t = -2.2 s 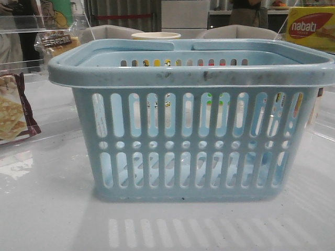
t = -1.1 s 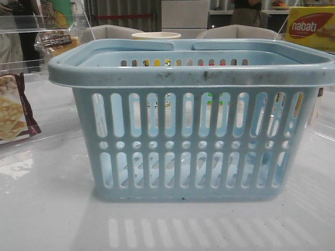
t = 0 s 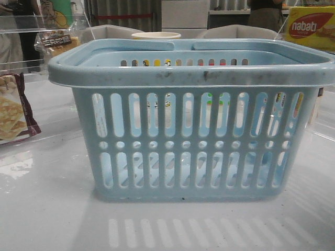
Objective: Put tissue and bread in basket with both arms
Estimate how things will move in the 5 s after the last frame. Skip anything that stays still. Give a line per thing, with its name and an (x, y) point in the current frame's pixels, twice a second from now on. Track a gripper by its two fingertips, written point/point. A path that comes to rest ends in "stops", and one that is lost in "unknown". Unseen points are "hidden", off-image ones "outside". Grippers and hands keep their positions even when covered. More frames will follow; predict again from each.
black tissue pack: hidden hidden hidden hidden hidden hidden hidden (302, 5) (280, 82) (256, 165) (256, 165)
robot's right gripper: outside outside outside outside outside outside outside outside (235, 67)/(254, 68) (237, 51)/(274, 51) outside

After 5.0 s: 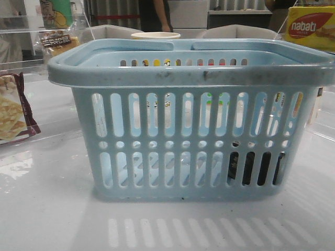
bread in clear wrapper: (58, 46) (58, 46) (58, 46) (58, 46) (58, 46) (59, 46) (59, 44) (57, 38) hidden (160, 3) (165, 104)
robot's left gripper: outside outside outside outside (10, 29)/(43, 30) (37, 47)/(65, 48) (44, 47)/(57, 47) (44, 33)/(51, 33) outside outside outside

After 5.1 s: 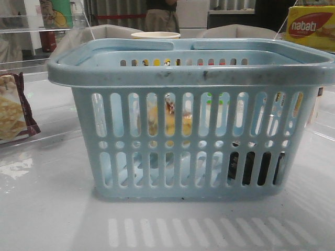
bread in clear wrapper: (165, 118) (166, 127) (166, 136) stops

